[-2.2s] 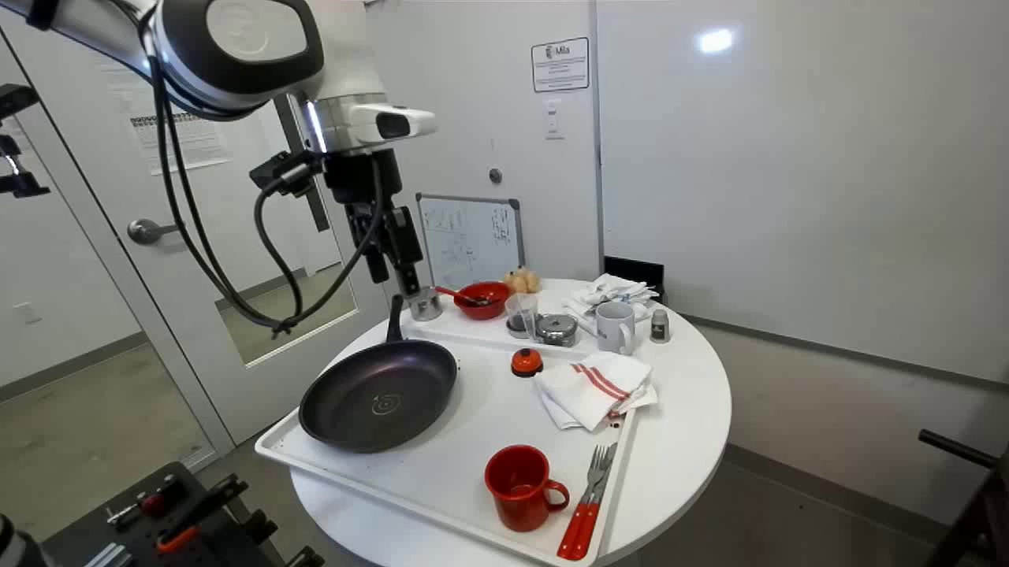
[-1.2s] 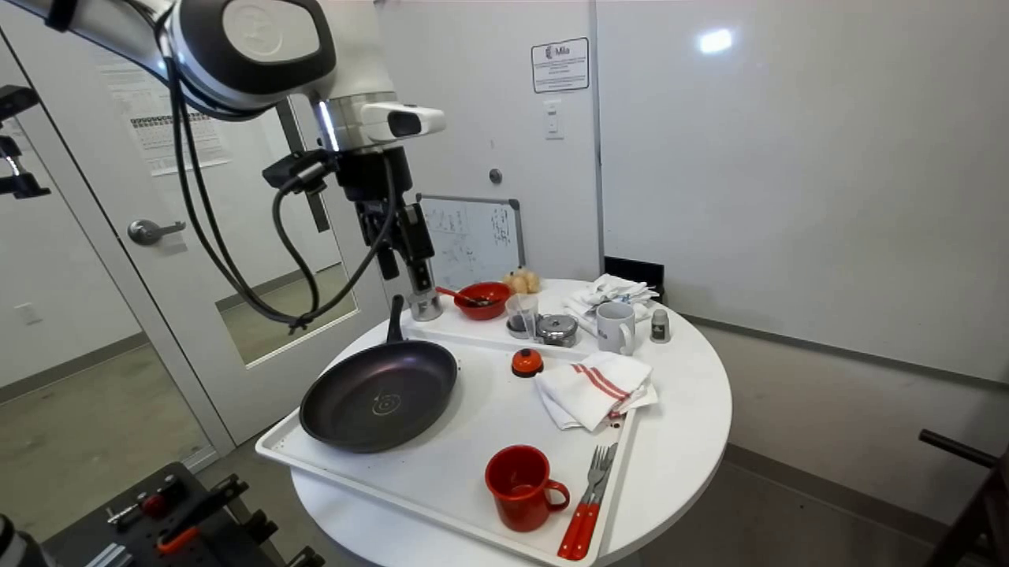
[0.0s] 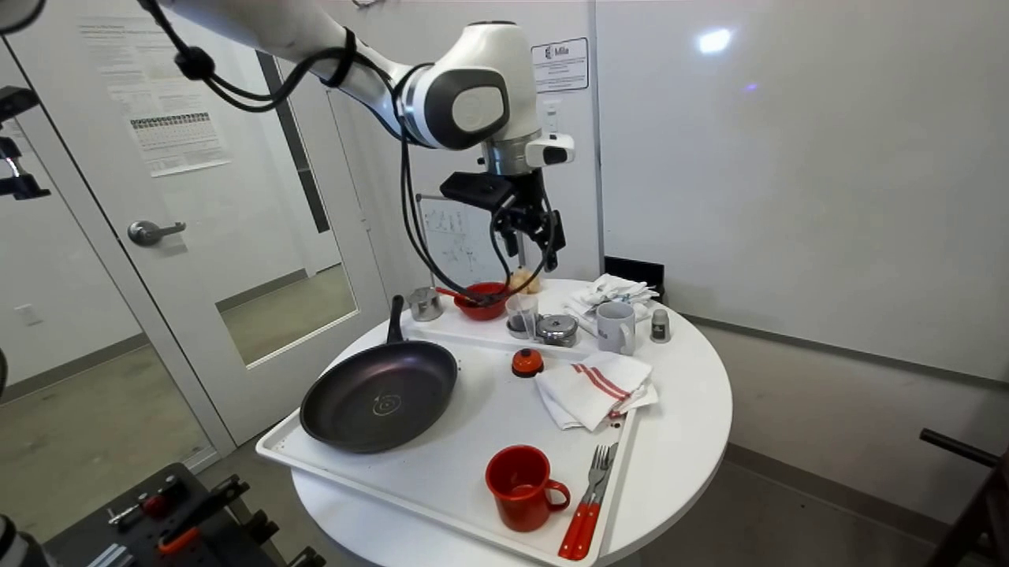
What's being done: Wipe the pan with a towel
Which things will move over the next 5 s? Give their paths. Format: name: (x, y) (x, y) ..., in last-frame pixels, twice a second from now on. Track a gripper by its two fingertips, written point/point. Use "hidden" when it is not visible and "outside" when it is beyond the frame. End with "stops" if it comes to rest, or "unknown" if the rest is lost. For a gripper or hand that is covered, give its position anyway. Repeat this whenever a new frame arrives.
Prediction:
white towel with red stripes: (594, 387) (594, 387) (594, 387) (594, 387) (594, 387) (594, 387) (594, 387) (594, 387) (596, 386) (601, 377) (607, 367)
gripper: (551, 271)/(516, 257) (572, 307)/(539, 291) (583, 346)/(550, 326) (584, 363)/(553, 342) (585, 359)/(555, 337) (585, 362)/(555, 340) (588, 387)/(560, 364) (589, 409)/(562, 383) (588, 408)/(571, 392) (585, 399)/(581, 396) (594, 388)/(590, 385)

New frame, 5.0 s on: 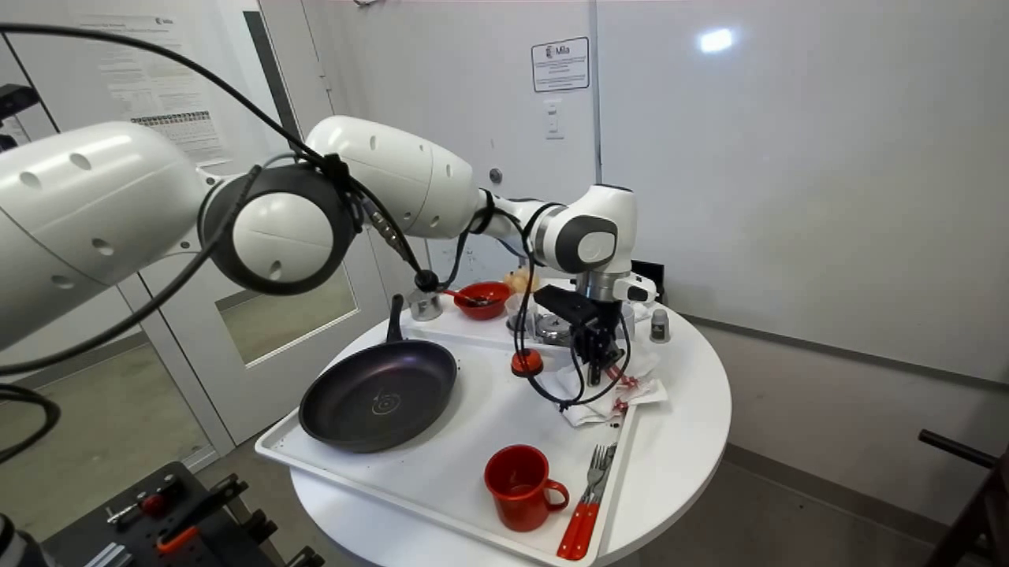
white towel with red stripes: (607, 367) (618, 340) (610, 340) (599, 350) (593, 352) (588, 367) (579, 416) stops
gripper: (594, 388)/(590, 385) (608, 356)/(604, 354) (599, 360)/(595, 358) (589, 370)/(585, 368) (585, 367)/(580, 365) (579, 363)/(572, 359) (573, 366)/(571, 365) (574, 370)/(567, 367) (579, 388)/(552, 374) (576, 418)/(543, 399) (576, 425)/(543, 405)

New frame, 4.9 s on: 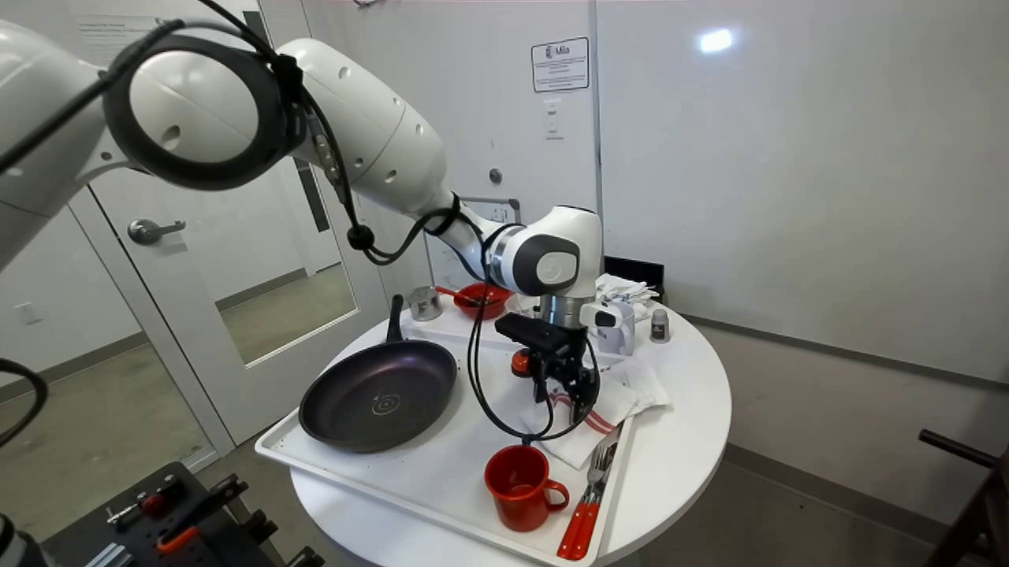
white towel with red stripes: (579, 416) (579, 416) (579, 416) (579, 415) (583, 410) (583, 398) (571, 383) (559, 368) (550, 363) stops
white towel with red stripes: (618, 387) (618, 387) (618, 387) (618, 387) (618, 387) (615, 386) (606, 384) (597, 383) (589, 384) stops
gripper: (575, 426)/(542, 405) (577, 424)/(545, 402) (581, 438)/(548, 414) (580, 440)/(552, 419) (575, 430)/(565, 423) (577, 414)/(571, 410) (572, 388)/(565, 385) (555, 370)/(549, 368) (540, 376)/(534, 374) stops

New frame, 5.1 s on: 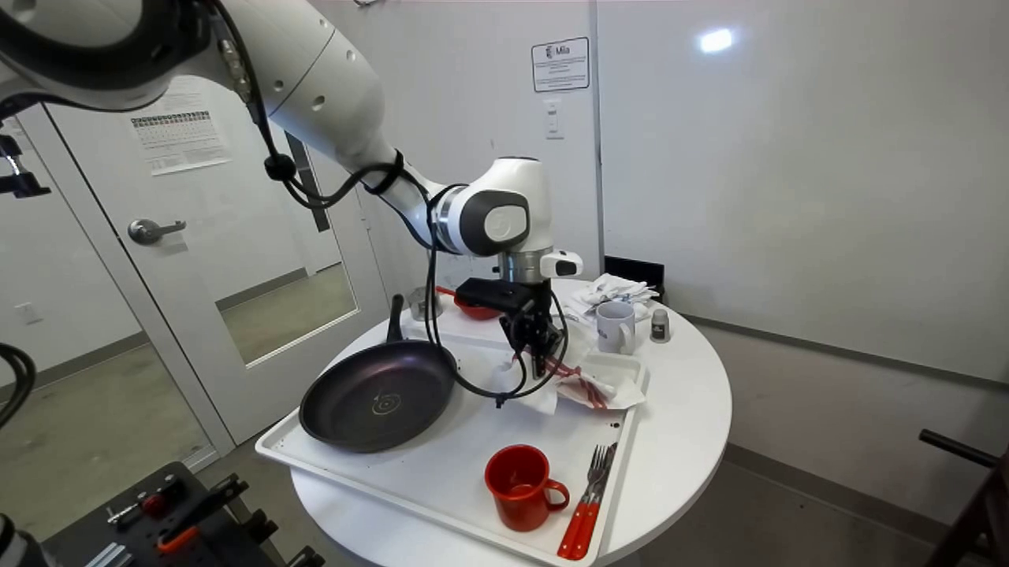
white towel with red stripes: (549, 365) (550, 367) (548, 363) (532, 342) (497, 321) (469, 328) (450, 333) (445, 337) (441, 338) (435, 336) (420, 344)
white towel with red stripes: (588, 386) (575, 405) stops
gripper: (540, 379)/(532, 375) (539, 378)/(533, 376) (538, 378)/(533, 376) (527, 350)/(522, 349) (491, 327)/(486, 327) (466, 339)/(461, 339) (450, 341)/(445, 341) (444, 349)/(439, 349) (444, 349)/(439, 349) (438, 348)/(432, 348) (414, 351)/(409, 351)

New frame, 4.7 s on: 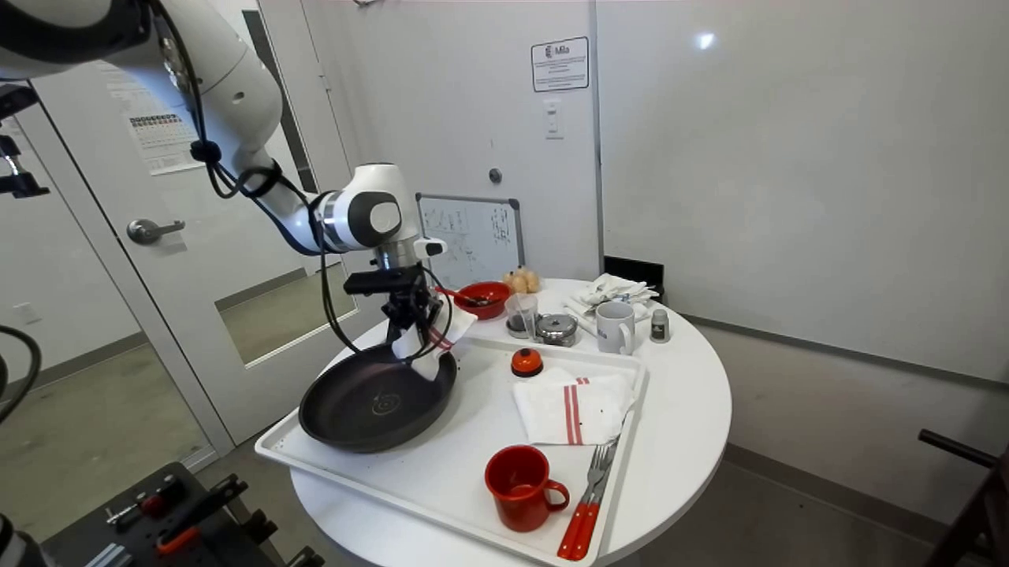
white towel with red stripes: (432, 335) (410, 351) (398, 369) (401, 386) (388, 381) (375, 376) (367, 379) (370, 391) (391, 403) (391, 403) (378, 396)
gripper: (427, 347)/(422, 347) (406, 360)/(401, 360) (395, 375)/(389, 375) (400, 395)/(394, 395) (403, 392)/(397, 392) (375, 382)/(370, 382) (364, 390)/(358, 390) (368, 402)/(362, 402) (386, 422)/(381, 421) (391, 425)/(385, 424) (366, 402)/(361, 402)

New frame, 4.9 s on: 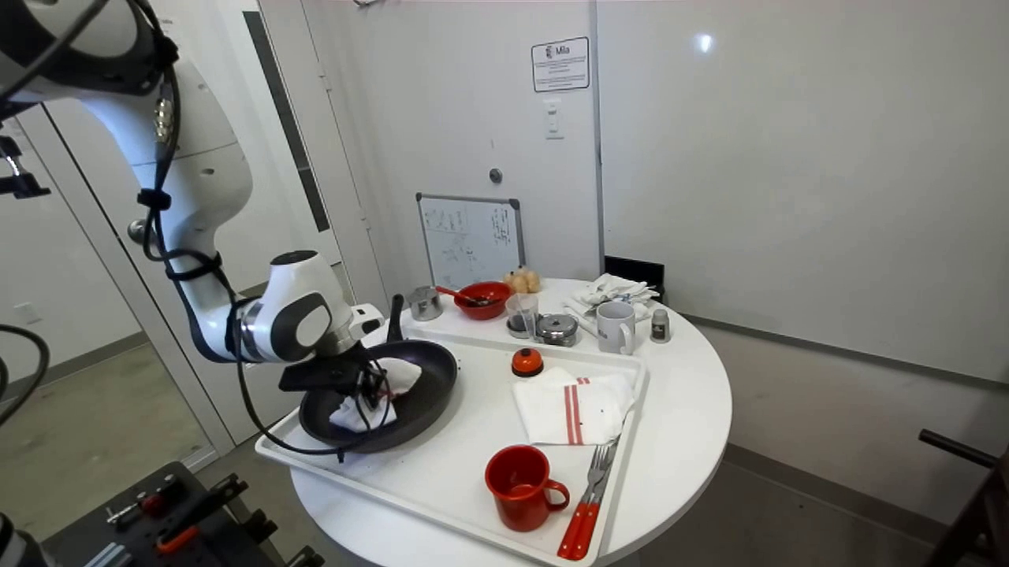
white towel with red stripes: (375, 395) (387, 400) (402, 403) (414, 395) (410, 382) (397, 368) (404, 368) (412, 369) (415, 370) (421, 374) (425, 381)
gripper: (373, 407)/(367, 407) (374, 408)/(369, 408) (404, 425)/(399, 424) (417, 419)/(412, 418) (416, 387)/(410, 387) (400, 371)/(395, 372) (409, 371)/(404, 371) (420, 377)/(415, 377) (426, 381)/(421, 380) (434, 384)/(429, 383) (437, 390)/(432, 389)

